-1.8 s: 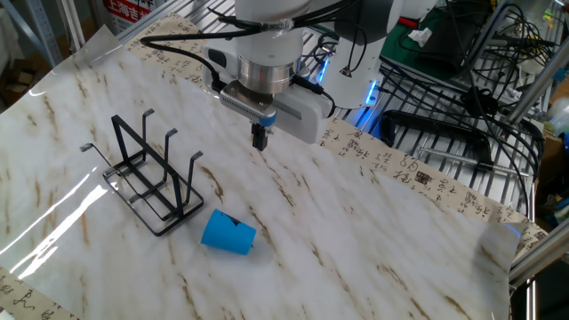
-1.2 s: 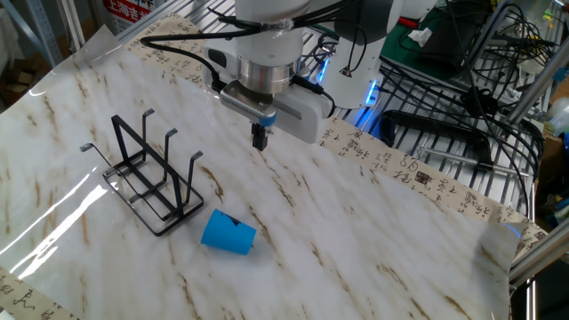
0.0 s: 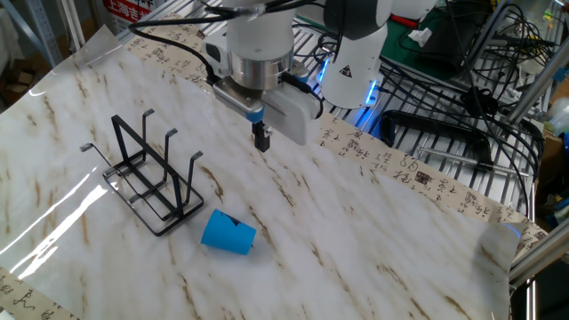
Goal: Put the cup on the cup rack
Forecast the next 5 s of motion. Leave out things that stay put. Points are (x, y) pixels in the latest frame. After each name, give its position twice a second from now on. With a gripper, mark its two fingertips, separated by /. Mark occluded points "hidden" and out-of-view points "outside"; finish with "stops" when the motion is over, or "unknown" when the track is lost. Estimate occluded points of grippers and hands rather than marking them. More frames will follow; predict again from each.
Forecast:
gripper: (263, 148)/(263, 148) (264, 142)/(264, 142) (266, 136)/(266, 136) (265, 137)/(265, 137) (264, 140)/(264, 140) (265, 140)/(265, 140) (265, 141)/(265, 141) (267, 151)/(267, 151) (269, 168)/(269, 168) (267, 195)/(267, 195) (263, 218)/(263, 218)

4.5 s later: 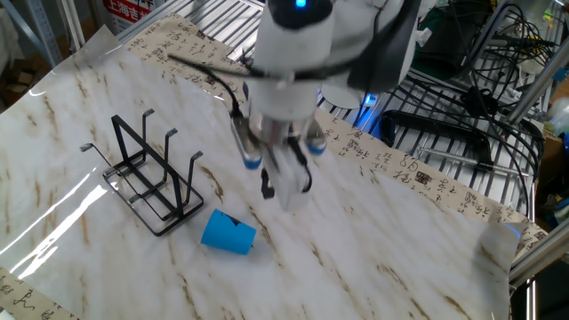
gripper: (268, 192)/(268, 192) (264, 215)/(264, 215) (259, 230)/(259, 230) (250, 234)/(250, 234) stops

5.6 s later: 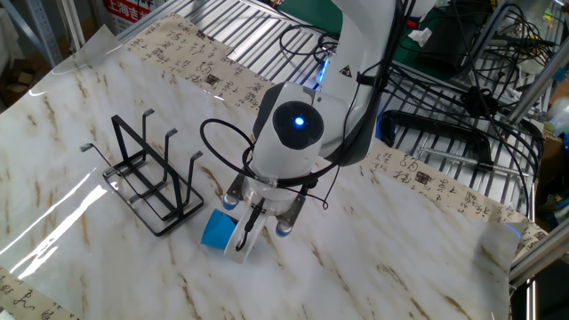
gripper: (249, 237)/(249, 237) (249, 237)/(249, 237) (249, 237)/(249, 237) (256, 221)/(239, 254) stops

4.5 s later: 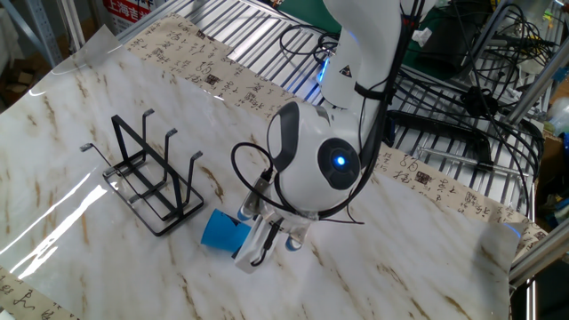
blue cup: (228, 233) (228, 233) (228, 233) (228, 233) (227, 234) (227, 234) (226, 231) (229, 224) (229, 214) (229, 207) (226, 199)
gripper: (255, 222)/(237, 255) (254, 221)/(237, 255) (255, 222)/(237, 255) (254, 222)/(237, 255) (254, 222)/(237, 255) (254, 222)/(237, 255) (250, 230)/(242, 245) (252, 221)/(246, 237) (254, 204)/(250, 221) (253, 199)/(249, 216) (247, 184)/(245, 202)

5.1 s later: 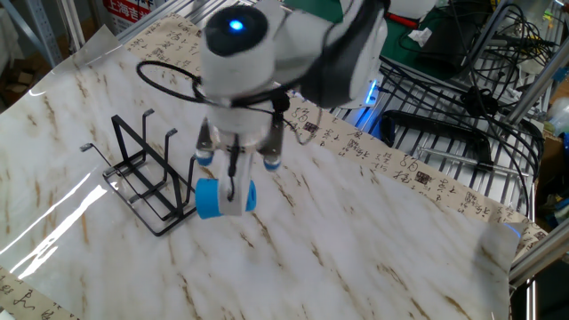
blue cup: (225, 197) (221, 191) (219, 186) (217, 182) (217, 178) (218, 174) (220, 174) (220, 175) (221, 172) (219, 164) (213, 154)
gripper: (245, 181)/(242, 199) (243, 175)/(238, 193) (235, 166)/(230, 184) (236, 163)/(231, 181) (236, 160)/(231, 178) (236, 156)/(231, 174) (237, 156)/(232, 174) (238, 157)/(232, 174) (239, 157)/(231, 174) (238, 140)/(231, 157) (229, 135)/(222, 152)

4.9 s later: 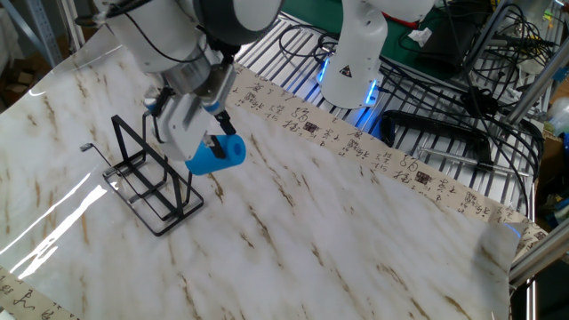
blue cup: (213, 155) (212, 152) (207, 156) (204, 158) (201, 160) (199, 162) (197, 163) (196, 163) (195, 164) (194, 164) (197, 170)
gripper: (232, 137)/(225, 154) (229, 134)/(223, 150) (225, 136)/(220, 152) (219, 139)/(215, 155) (215, 141)/(212, 157) (213, 142)/(210, 158) (211, 143)/(207, 159) stops

